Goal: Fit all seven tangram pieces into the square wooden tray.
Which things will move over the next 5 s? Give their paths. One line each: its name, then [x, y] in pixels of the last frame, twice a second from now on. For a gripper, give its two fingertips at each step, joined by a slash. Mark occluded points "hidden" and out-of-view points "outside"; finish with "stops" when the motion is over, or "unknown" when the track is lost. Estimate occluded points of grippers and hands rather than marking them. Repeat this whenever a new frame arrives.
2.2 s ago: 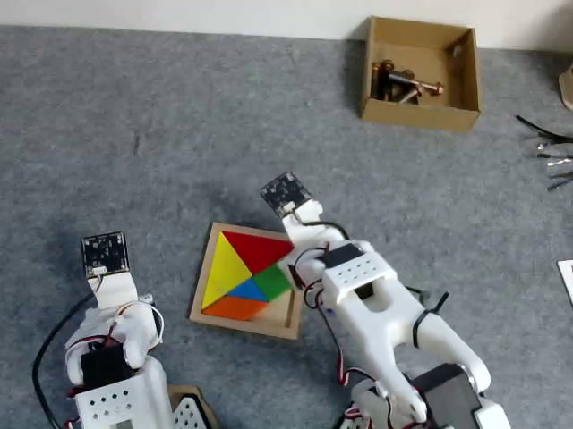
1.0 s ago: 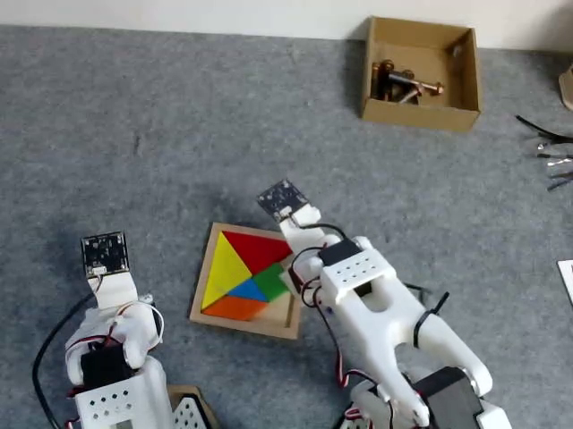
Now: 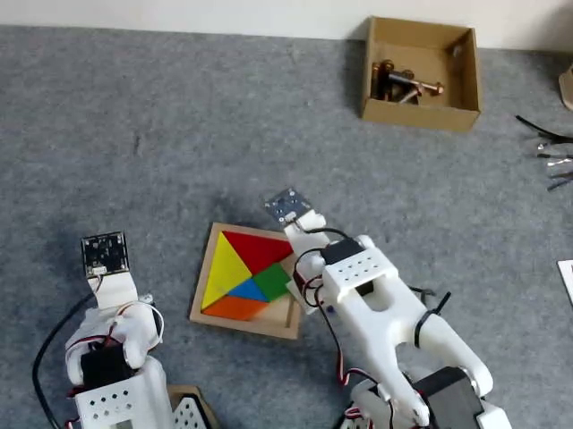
purple triangle tangram piece: [345, 301] [345, 301] [345, 301] [345, 301] hidden hidden hidden hidden hidden [329, 262] hidden
right gripper: [306, 295]/[313, 290] [331, 291]/[339, 287] [350, 290]/[359, 287] [346, 302]/[355, 299] [342, 305]/[351, 301] [340, 294]/[349, 290] [339, 284]/[347, 280] [333, 276]/[342, 271] [327, 268]/[336, 263] [324, 261]/[333, 256] [333, 259]/[342, 255]

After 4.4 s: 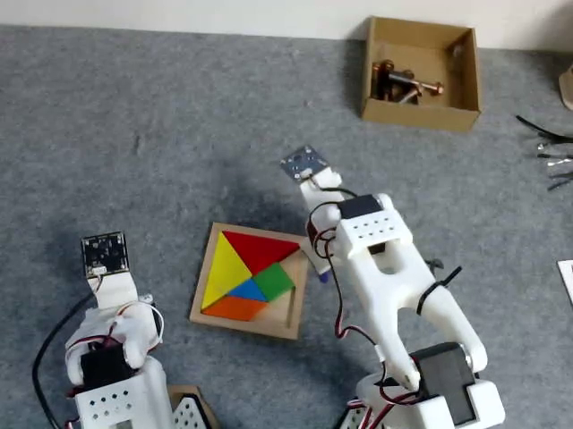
purple triangle tangram piece: [329, 262] hidden hidden hidden [341, 242] [341, 242] [341, 242] [341, 242] [334, 244] stops
right gripper: [322, 261]/[331, 256] [331, 259]/[340, 255] [340, 257]/[349, 254] [348, 256]/[357, 253] [348, 247]/[357, 245] [351, 237]/[360, 235] [349, 231]/[358, 228] [333, 241]/[342, 238] [319, 243]/[329, 239] [322, 243]/[332, 238] [329, 242]/[338, 238]

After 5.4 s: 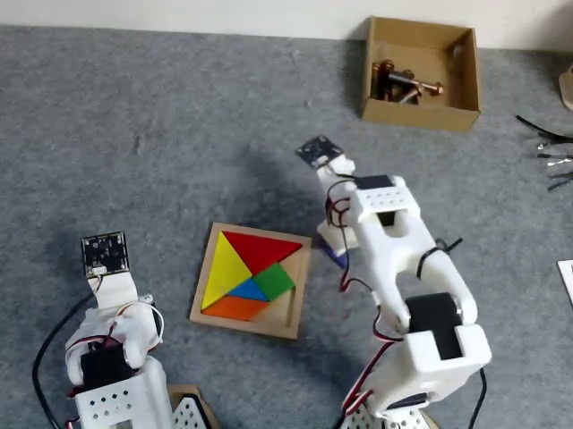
purple triangle tangram piece: [332, 245] [330, 244] [330, 244] hidden hidden hidden hidden [350, 244] [350, 244] [350, 244] [344, 248]
right gripper: [337, 243]/[346, 239] [351, 251]/[360, 248] [322, 261]/[333, 255] [321, 265]/[333, 256] [332, 262]/[347, 253] [340, 256]/[358, 248] [343, 255]/[361, 247] [345, 253]/[363, 246] [346, 247]/[359, 242] [346, 245]/[357, 241] [339, 250]/[350, 246]

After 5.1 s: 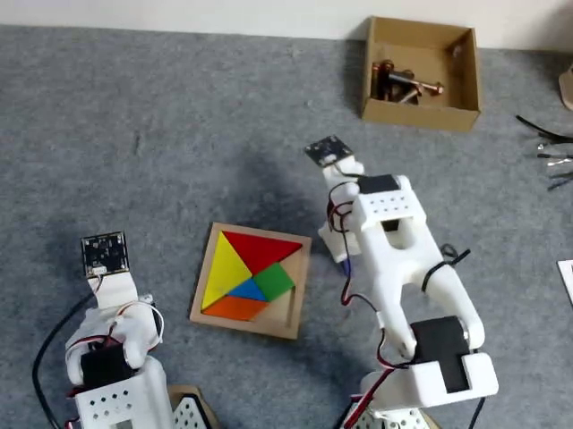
purple triangle tangram piece: [343, 249] [323, 237] [303, 254] [284, 278] [273, 292] [276, 291] [278, 290] [276, 295] stops
right gripper: [338, 251]/[348, 248] [318, 244]/[329, 241] [299, 261]/[310, 257] [279, 283]/[291, 280] [269, 296]/[281, 294] [271, 298]/[285, 295] [273, 299]/[288, 296] [273, 300]/[291, 293] [278, 300]/[295, 289] [299, 307]/[304, 295] [307, 304]/[313, 296]

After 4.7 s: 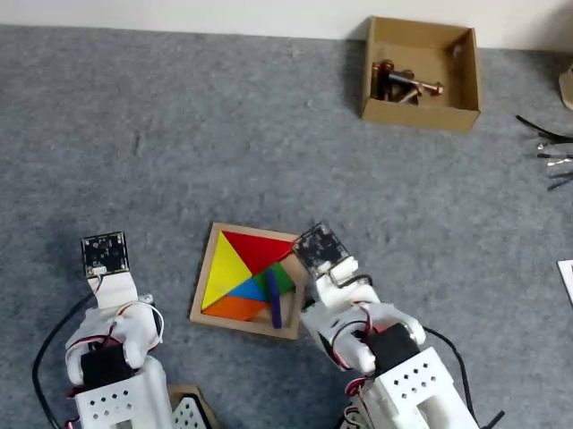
purple triangle tangram piece: [274, 298] [274, 298] [274, 298] [274, 298] [274, 298] hidden hidden hidden hidden [284, 296] [286, 300]
right gripper: [304, 313]/[310, 302] [309, 298]/[315, 291] [281, 294]/[287, 286] [259, 293]/[265, 286] [267, 303]/[273, 296] [273, 304]/[280, 297] [275, 302]/[281, 295] [277, 294]/[283, 287] [279, 285]/[285, 279] [282, 283]/[288, 277] [285, 289]/[292, 283]

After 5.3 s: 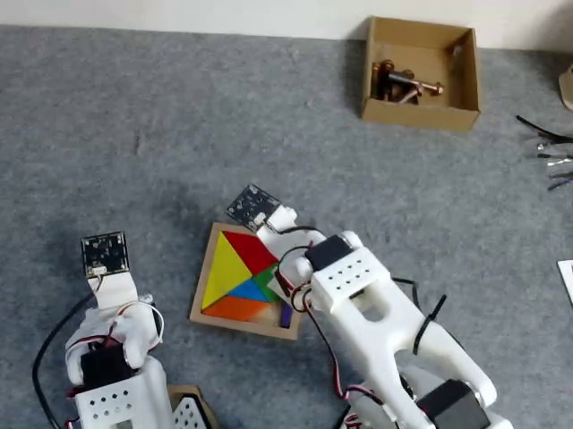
purple triangle tangram piece: [287, 302] [283, 308] [278, 313] stops
right gripper: [287, 292]/[294, 286] [292, 300]/[299, 294] [297, 309]/[303, 302] [301, 305]/[308, 299] [322, 285]/[329, 274] [352, 276]/[361, 260] [360, 287]/[370, 270] [364, 298]/[375, 282] [373, 301]/[383, 291] [373, 308]/[381, 302] [373, 308]/[381, 302]

